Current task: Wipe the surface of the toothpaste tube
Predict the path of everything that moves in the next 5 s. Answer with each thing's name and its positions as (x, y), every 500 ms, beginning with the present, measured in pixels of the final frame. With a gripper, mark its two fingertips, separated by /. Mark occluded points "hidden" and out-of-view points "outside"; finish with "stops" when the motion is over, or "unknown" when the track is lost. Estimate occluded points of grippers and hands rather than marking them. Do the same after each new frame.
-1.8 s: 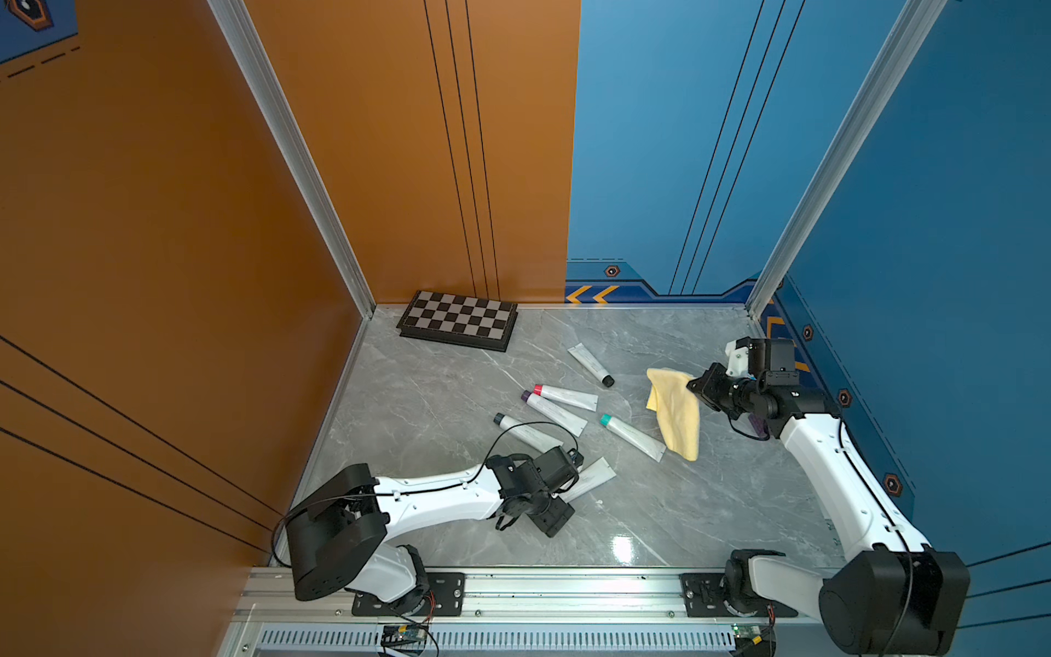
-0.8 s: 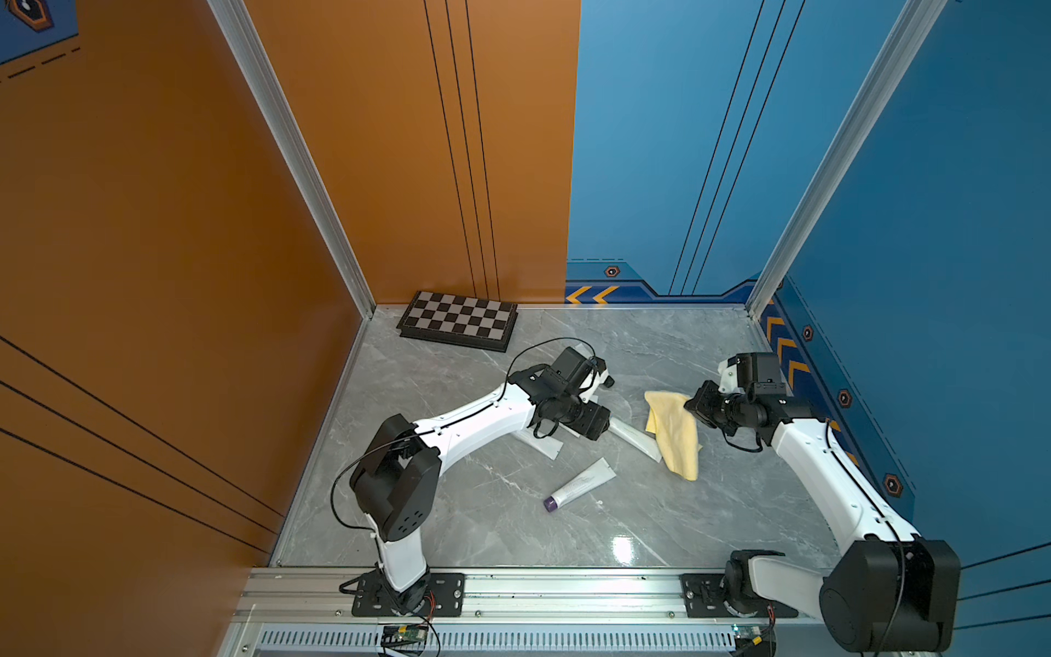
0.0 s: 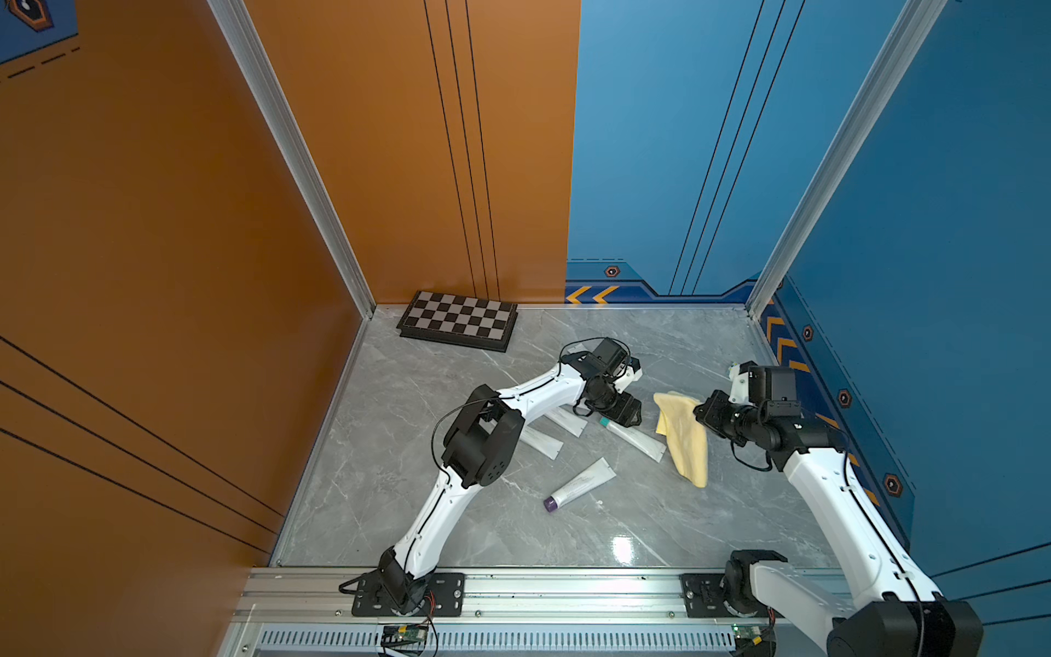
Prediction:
yellow cloth: (683, 437) (679, 439) (673, 440) (678, 423) (672, 421) (672, 418) (673, 416) (667, 432) (660, 432) (655, 432) (673, 432)
robot's left gripper: (616, 411)/(640, 422) (604, 432)/(627, 447) (598, 430)/(617, 448) (600, 423)/(617, 439) (595, 417)/(613, 433) (604, 418)/(621, 434) (608, 424)/(621, 437) stops
robot's right gripper: (696, 410)/(697, 410) (696, 410)/(697, 411) (683, 414)/(683, 414) (691, 395)/(691, 395) (681, 393)/(682, 394) (683, 394)/(683, 394) (683, 388)/(684, 388) (653, 407)/(653, 407) (638, 420)/(639, 420) (625, 416)/(625, 416) (641, 412)/(641, 412)

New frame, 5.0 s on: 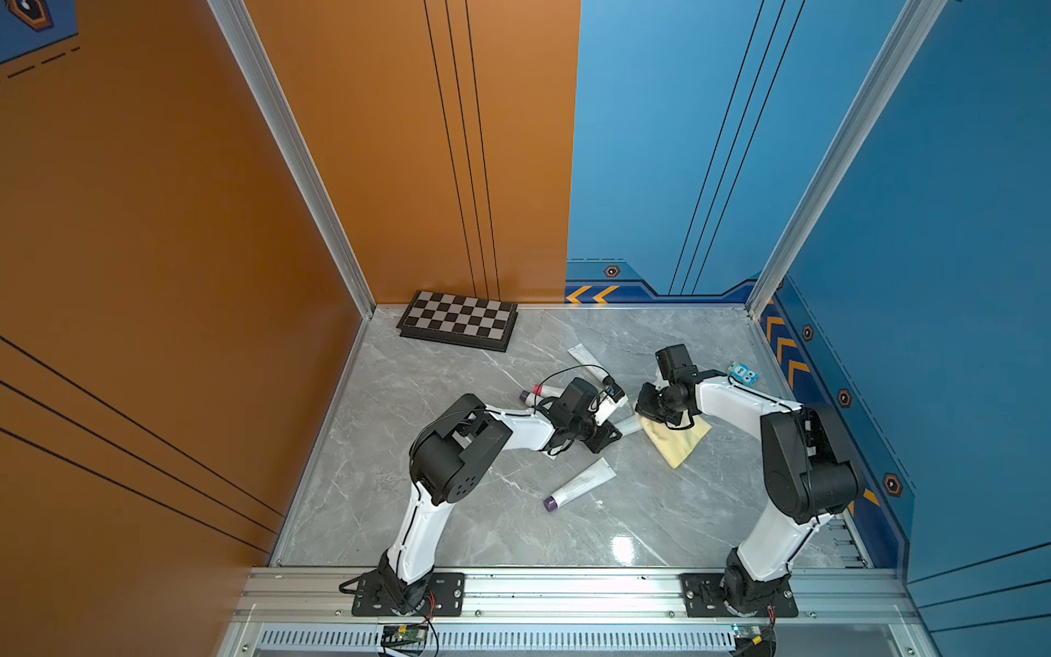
robot's right gripper: (641, 412)/(641, 412) (626, 413)/(627, 414) (641, 412)/(642, 412) (630, 417)/(631, 418) (643, 421)/(644, 421) (630, 424)/(630, 424) (651, 434)/(651, 434) (632, 424)/(632, 424) (638, 423)/(639, 424) (637, 412)/(637, 412) (630, 417)/(630, 418)

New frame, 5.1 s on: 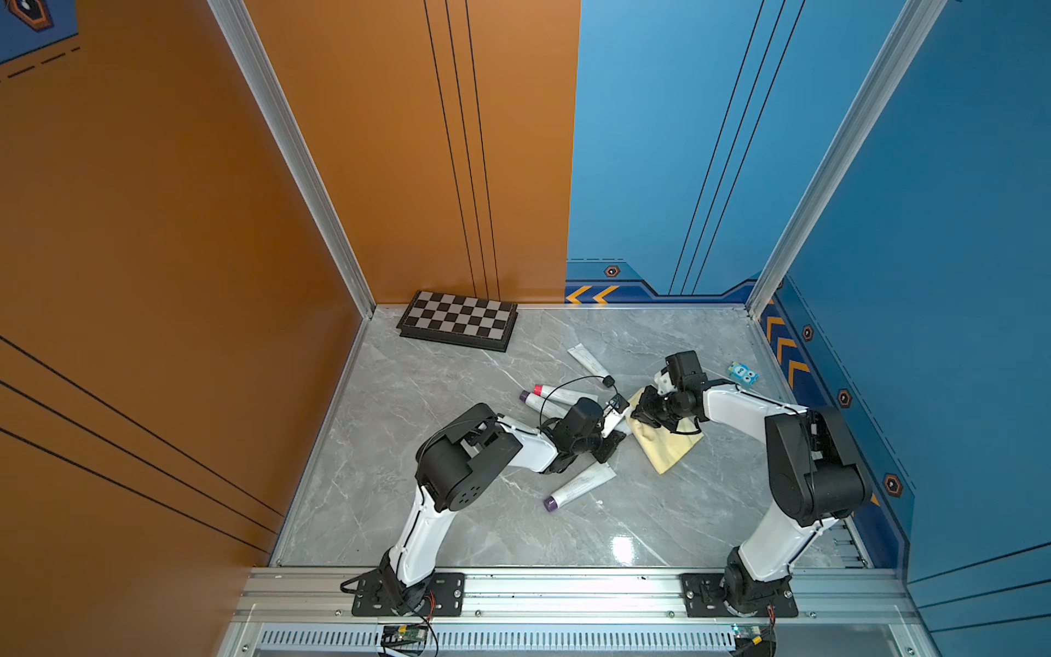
yellow cloth: (663, 434) (667, 429) (672, 431) (670, 431) (677, 435) (682, 439) (698, 444) (705, 447) (698, 446) (690, 444) (689, 444)
robot's left gripper: (617, 429)/(624, 437) (618, 430)/(626, 438) (620, 432)/(627, 440) (620, 432)/(627, 441) (621, 434)/(628, 442) (620, 432)/(627, 440) (625, 428)/(632, 436) (622, 421)/(642, 442) (573, 437)/(599, 461) (547, 483)/(572, 508) (576, 483)/(584, 493)
robot's right gripper: (634, 415)/(635, 416) (635, 414)/(635, 415) (642, 417)/(642, 418) (629, 422)/(630, 422) (653, 426)/(654, 426) (636, 429)/(636, 429) (688, 417)/(689, 418) (699, 421)/(700, 421) stops

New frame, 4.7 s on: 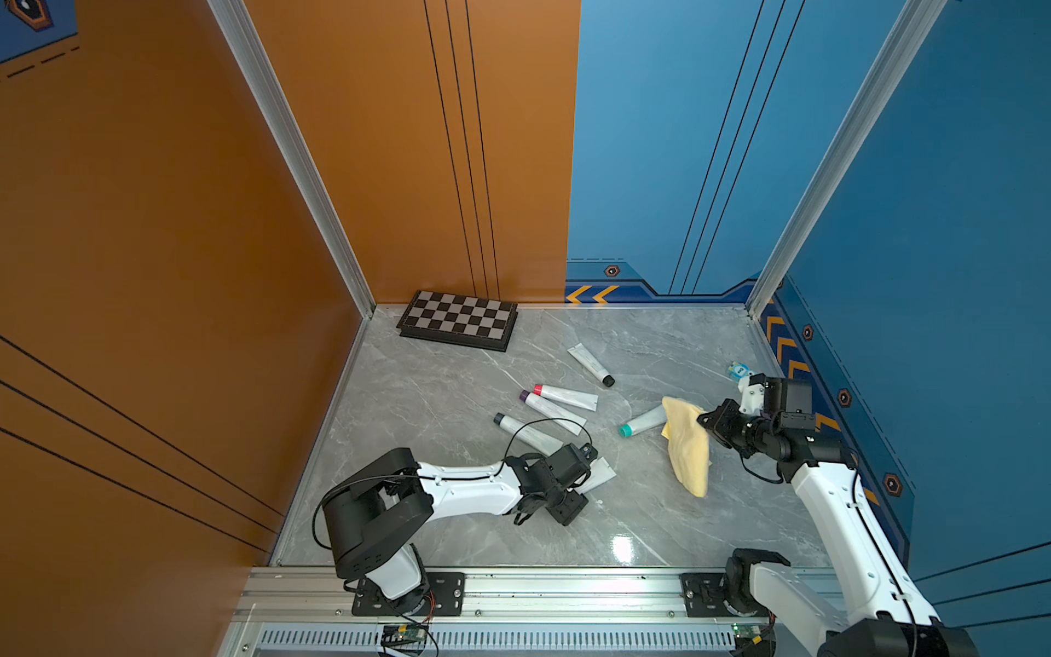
yellow cloth: (686, 443) (691, 444) (696, 445) (701, 445) (678, 448) (668, 448) (666, 448) (662, 447) (657, 449) (647, 451) (631, 465)
white tube with purple cap: (580, 485) (604, 475) (629, 466) (654, 457) stops
white tube with dark cap: (527, 434) (527, 434) (527, 434) (527, 434) (527, 434) (527, 435) (530, 437) (535, 440) (539, 446) (567, 467) (576, 474)
robot's left gripper: (558, 483)/(580, 506) (585, 480)/(592, 489) (635, 459)/(641, 468) (633, 447)/(652, 474) (539, 407)/(568, 421) (508, 414)/(537, 421) (506, 433)/(535, 440) (516, 453)/(543, 465) (524, 455)/(536, 460) (555, 478)/(565, 487) (561, 483)/(571, 493)
robot's right gripper: (700, 419)/(700, 419) (706, 415)/(706, 416) (716, 419)/(716, 419) (718, 419)/(718, 419) (691, 420)/(691, 420) (678, 421)/(678, 421) (675, 419)/(676, 419) (671, 417)/(672, 417) (666, 419)/(667, 420) (651, 419)/(651, 419) (602, 442)/(603, 442)

